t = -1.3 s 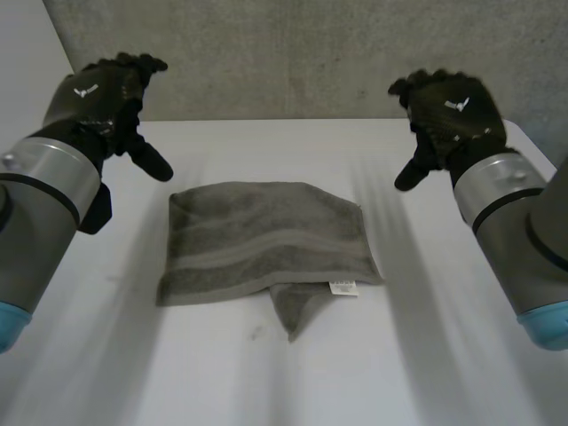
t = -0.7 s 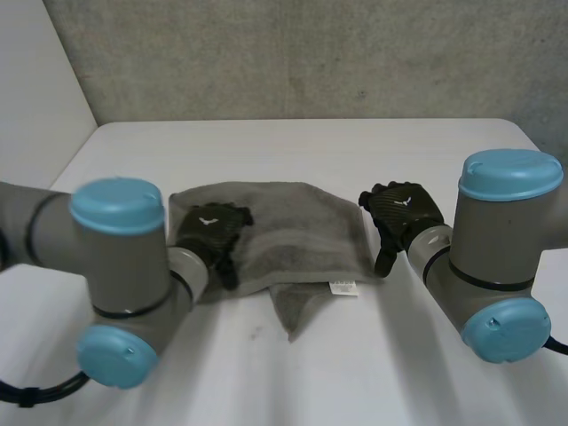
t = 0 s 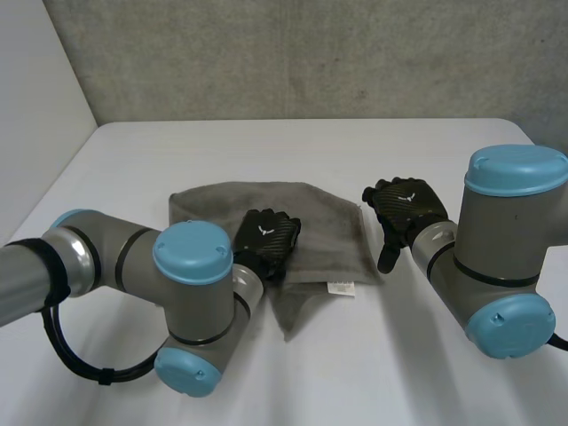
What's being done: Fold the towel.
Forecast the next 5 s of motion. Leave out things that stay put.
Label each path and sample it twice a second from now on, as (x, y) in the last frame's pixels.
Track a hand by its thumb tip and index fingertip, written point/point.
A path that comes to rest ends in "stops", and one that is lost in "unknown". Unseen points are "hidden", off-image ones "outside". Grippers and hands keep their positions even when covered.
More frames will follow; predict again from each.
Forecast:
gray towel: (269, 245) (270, 246) (270, 247) (271, 248) (275, 218) (258, 169) (242, 146) (254, 168) (278, 211) (303, 254) (308, 267)
left robot hand: (279, 277)/(296, 236) (272, 257)/(293, 197) (265, 237)/(290, 157) (268, 234)/(294, 154) (281, 153)/(294, 110) (228, 39)/(237, 18) (137, 40)/(151, 11) (118, 109)/(137, 62) (148, 189)/(174, 135) (179, 270)/(210, 208) (178, 277)/(203, 227)
right robot hand: (383, 269)/(366, 198) (381, 259)/(370, 189) (379, 249)/(375, 181) (390, 251)/(390, 184) (401, 260)/(400, 197) (315, 265)/(330, 202) (353, 192)/(360, 143) (411, 170)/(402, 127) (409, 224)/(395, 171) (408, 277)/(388, 216) (418, 306)/(396, 234)

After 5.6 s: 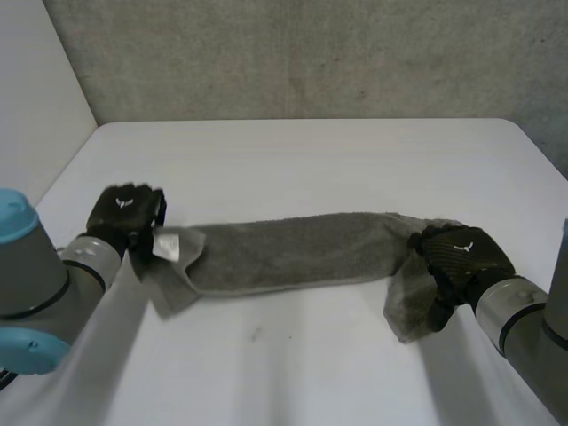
gray towel: (302, 261) (309, 263) (312, 264) (312, 264) (309, 264) (303, 264) (297, 264) (374, 212) (451, 160) (426, 115) (403, 169)
left robot hand: (146, 253)/(160, 225) (148, 287)/(184, 217) (149, 325)/(193, 247) (157, 323)/(193, 261) (155, 295)/(181, 248) (142, 269)/(160, 235) (129, 243)/(140, 222) (165, 209)/(174, 167) (201, 174)/(208, 113) (311, 215)/(322, 156) (323, 248)/(330, 222)
right robot hand: (433, 328)/(411, 244) (431, 329)/(409, 248) (430, 332)/(408, 252) (433, 335)/(412, 255) (451, 316)/(432, 247) (479, 284)/(459, 234) (506, 252)/(486, 220) (496, 169)/(480, 131) (485, 86)/(473, 43) (479, 0)/(466, 0) (465, 35)/(453, 0)

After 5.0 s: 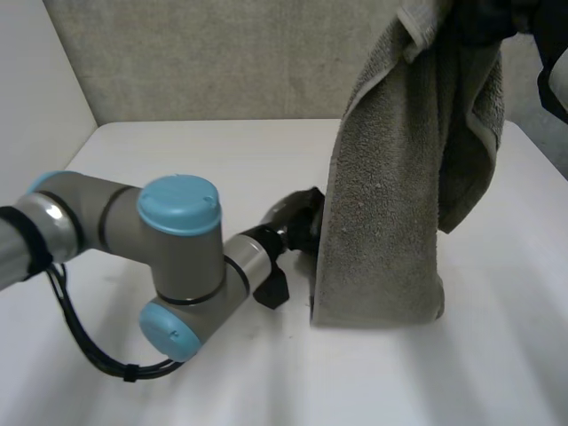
gray towel: (403, 169) (339, 200) (287, 136) (263, 81) (265, 172) (268, 264) (267, 297) (266, 310) (269, 306) (279, 289) (288, 272)
left robot hand: (323, 248)/(330, 222) (231, 196)/(243, 173) (168, 91)/(181, 80) (156, 57)/(171, 46) (183, 199)/(206, 161) (210, 342)/(241, 276) (189, 362)/(215, 284) (162, 362)/(182, 278) (156, 366)/(174, 285) (167, 354)/(185, 278) (178, 343)/(196, 271)
right robot hand: (465, 35)/(453, 0) (445, 145)/(430, 113) (446, 106)/(430, 89) (444, 41)/(425, 30) (410, 142)/(379, 106) (377, 244)/(332, 182) (349, 276)/(303, 211) (316, 286)/(273, 231) (297, 285)/(262, 243) (333, 258)/(304, 219) (368, 232)/(346, 195)

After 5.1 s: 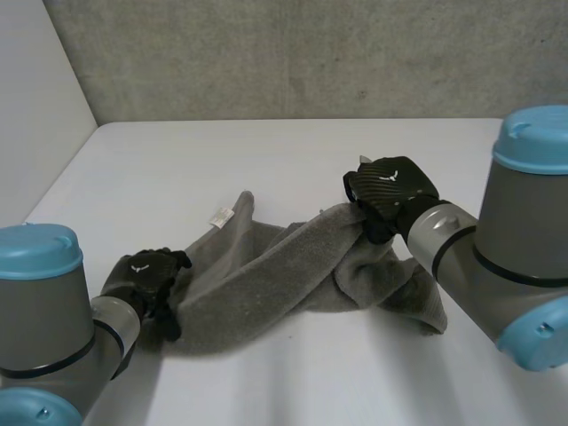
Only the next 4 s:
gray towel: (288, 272) (297, 271) (308, 216) (304, 82) (295, 229) (294, 235) (296, 235) (308, 231) (311, 233)
left robot hand: (175, 336)/(189, 265) (175, 328)/(187, 288) (178, 219)/(187, 194) (152, 77)/(160, 47) (174, 295)/(190, 264) (171, 304)/(188, 271) (169, 298)/(185, 265) (169, 274)/(182, 244) (174, 292)/(190, 257)
right robot hand: (375, 237)/(351, 199) (408, 222)/(387, 185) (414, 153)/(394, 120) (435, 64)/(422, 41) (416, 283)/(389, 238) (432, 256)/(400, 203) (431, 250)/(403, 221) (481, 242)/(472, 222) (488, 250)/(482, 230)

